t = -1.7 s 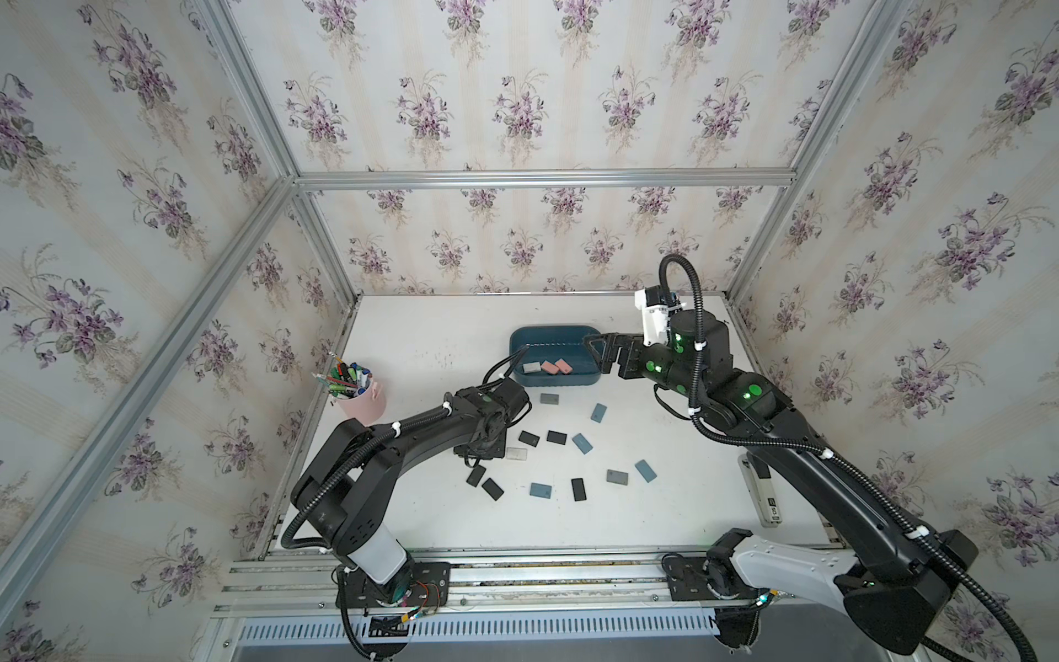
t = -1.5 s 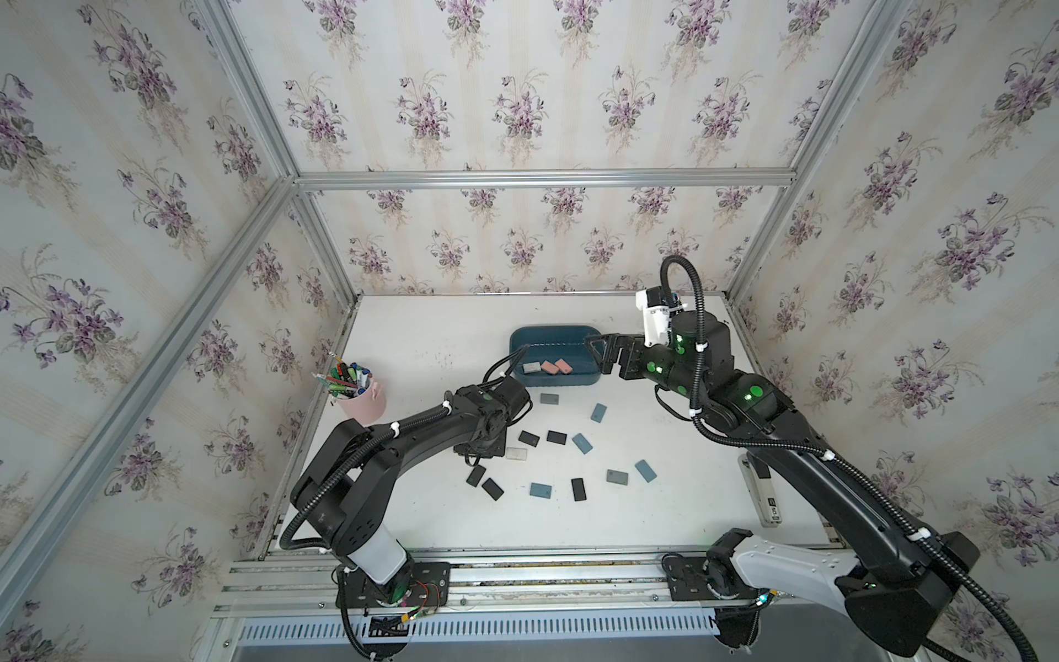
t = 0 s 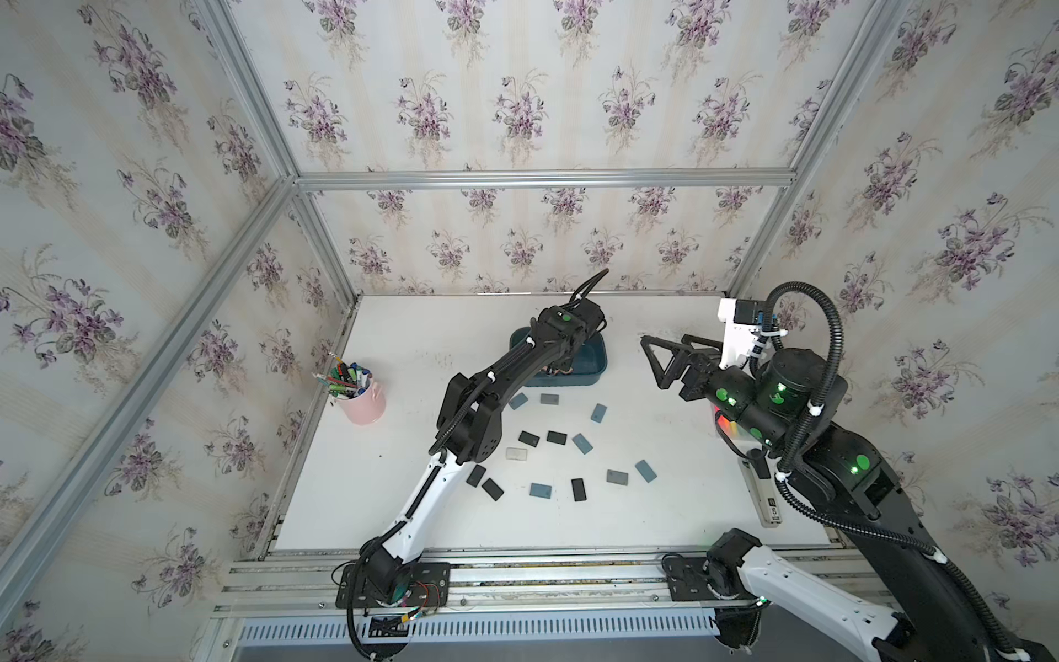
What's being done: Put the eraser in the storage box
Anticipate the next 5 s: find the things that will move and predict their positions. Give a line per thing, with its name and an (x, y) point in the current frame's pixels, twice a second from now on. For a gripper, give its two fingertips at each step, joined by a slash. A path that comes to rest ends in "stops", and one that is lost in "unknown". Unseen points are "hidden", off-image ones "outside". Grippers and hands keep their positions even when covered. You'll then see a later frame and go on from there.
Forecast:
left gripper: (543, 369)/(558, 369) (544, 375)/(560, 375) (542, 373)/(563, 374) (538, 354)/(568, 357) (509, 376)/(543, 380) (488, 413)/(523, 416) (478, 431)/(513, 433) (478, 434)/(513, 435) stops
right gripper: (642, 339)/(683, 336) (642, 345)/(685, 342) (641, 345)/(684, 342) (640, 340)/(682, 339) (626, 409)/(647, 402) (618, 449)/(632, 435) (624, 467)/(636, 447) (627, 474)/(638, 451) (625, 475)/(637, 453) stops

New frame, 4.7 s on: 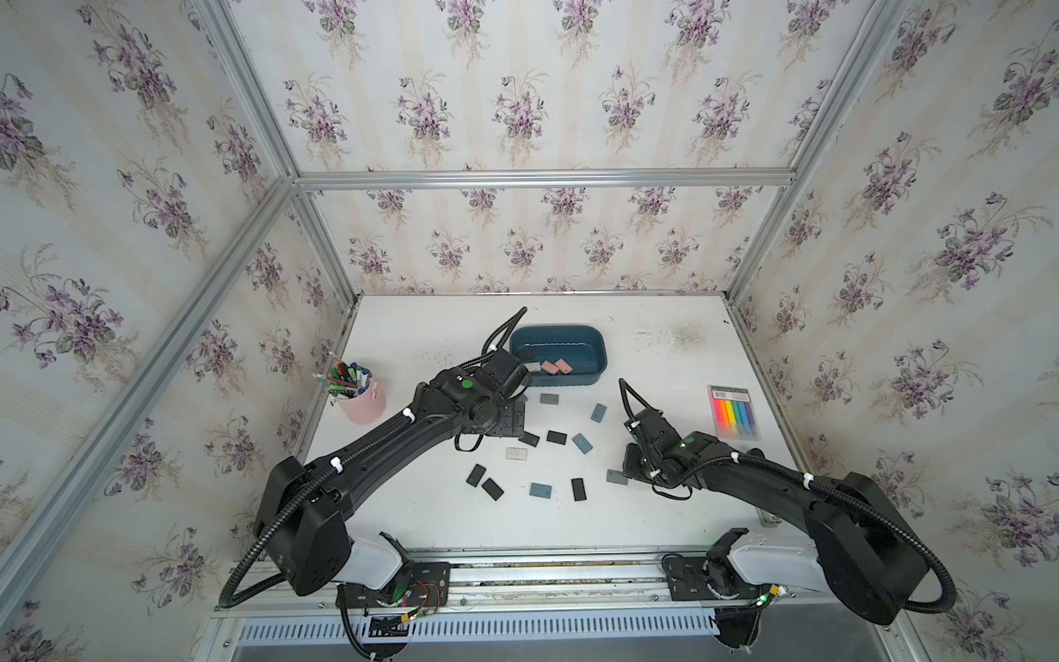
left gripper: (485, 435)/(520, 437) (487, 437)/(521, 439) (487, 437)/(521, 439) (480, 445)/(516, 446) (470, 458)/(506, 458) (467, 464)/(505, 464) (465, 472)/(505, 472) (462, 481)/(503, 481) (461, 484)/(498, 483) (464, 483)/(490, 482) (465, 482)/(484, 482)
right gripper: (627, 475)/(639, 460) (630, 473)/(640, 462) (626, 466)/(635, 455) (601, 410)/(611, 403) (576, 353)/(587, 351) (570, 354)/(583, 351) (564, 339)/(577, 334) (558, 323)/(569, 314) (553, 334)/(563, 324) stops

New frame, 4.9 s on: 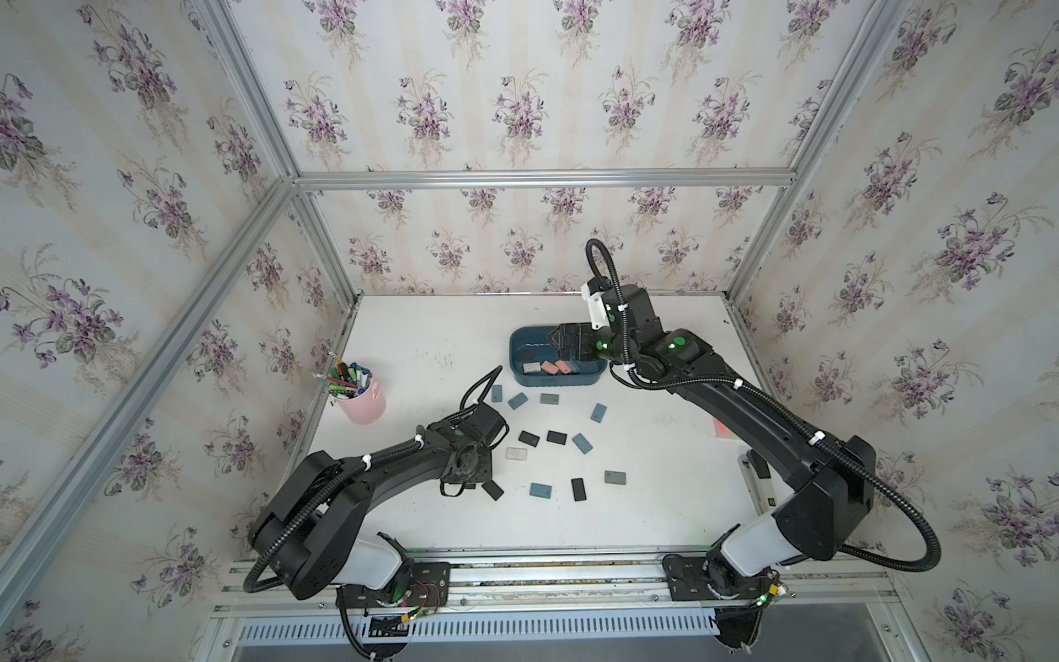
left gripper: (465, 482)/(485, 482) (465, 483)/(483, 483) (465, 483)/(483, 483) (467, 477)/(485, 477) (488, 430)/(505, 430) (518, 375)/(534, 377) (530, 363)/(545, 364) (532, 365)/(547, 367) stops
right gripper: (549, 338)/(559, 328) (552, 340)/(562, 330) (555, 345)/(565, 335) (559, 343)/(569, 333) (586, 366)/(597, 361) (612, 374)/(639, 372) (632, 382)/(671, 381) (638, 387)/(681, 384) stops

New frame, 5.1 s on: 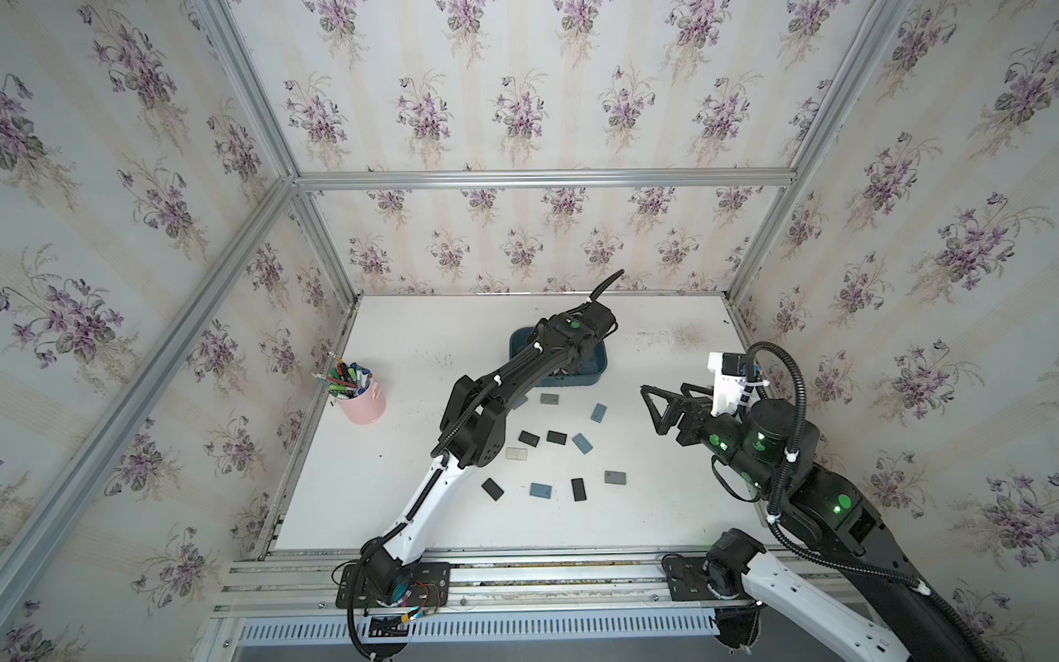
left gripper: (528, 367)/(556, 371) (534, 363)/(563, 368) (540, 350)/(571, 356) (522, 361)/(555, 366) (500, 395)/(535, 399) (496, 403)/(531, 406) stops
right gripper: (640, 389)/(682, 386) (639, 387)/(680, 384) (621, 396)/(651, 395) (610, 447)/(626, 437) (601, 483)/(612, 465) (600, 489)/(606, 464) (598, 488)/(604, 466) (599, 488)/(604, 469) (601, 489)/(606, 471) (604, 490)/(608, 474) (602, 478)/(606, 463)

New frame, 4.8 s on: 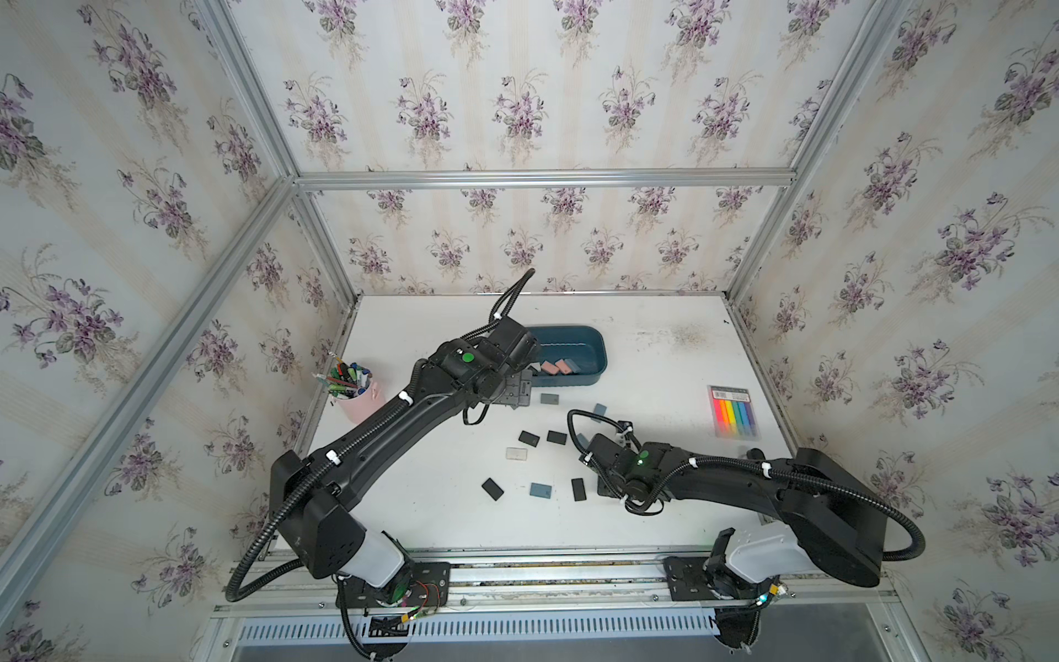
left gripper: (493, 404)/(528, 407) (492, 405)/(527, 408) (488, 412)/(523, 415) (470, 445)/(506, 447) (465, 464)/(506, 463) (459, 477)/(507, 472) (456, 495)/(515, 480) (459, 506)/(512, 485) (465, 510)/(503, 487) (476, 501)/(499, 485) (483, 489)/(502, 477)
right gripper: (606, 492)/(609, 475) (598, 462)/(603, 448) (588, 421)/(595, 410) (574, 341)/(582, 334) (568, 352)/(580, 345) (566, 335)/(578, 326) (587, 325)/(598, 319) (598, 330)/(613, 326) (599, 336)/(619, 334) stops

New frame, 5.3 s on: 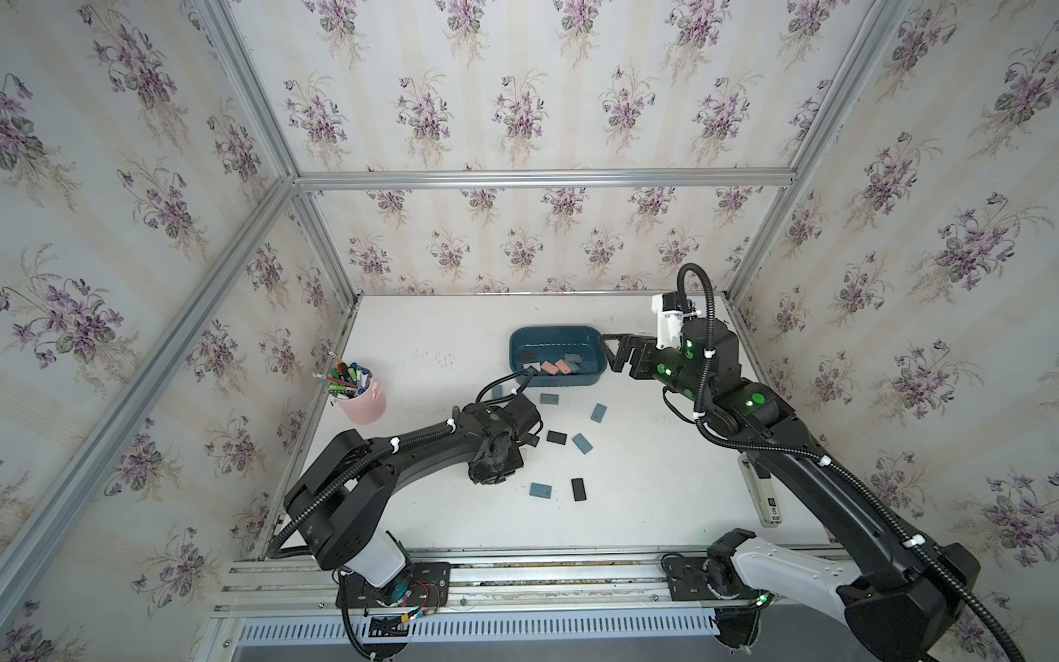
left gripper: (487, 482)/(505, 472) (514, 414)/(530, 409) (529, 376)/(544, 375) (540, 372)/(555, 372) (545, 376)/(560, 376) (547, 377)/(563, 378) (546, 373)/(568, 377) (536, 355)/(566, 360) (515, 348)/(547, 352) (496, 376)/(529, 379) (490, 384)/(523, 386)
right gripper: (599, 336)/(625, 336) (618, 337)/(655, 337) (645, 343)/(687, 343) (657, 351)/(700, 351) (660, 352)/(702, 352) (658, 351)/(700, 351) (656, 349)/(698, 349) (639, 354)/(672, 352) (605, 377)/(620, 368) (589, 408)/(598, 391) (587, 415)/(594, 394)

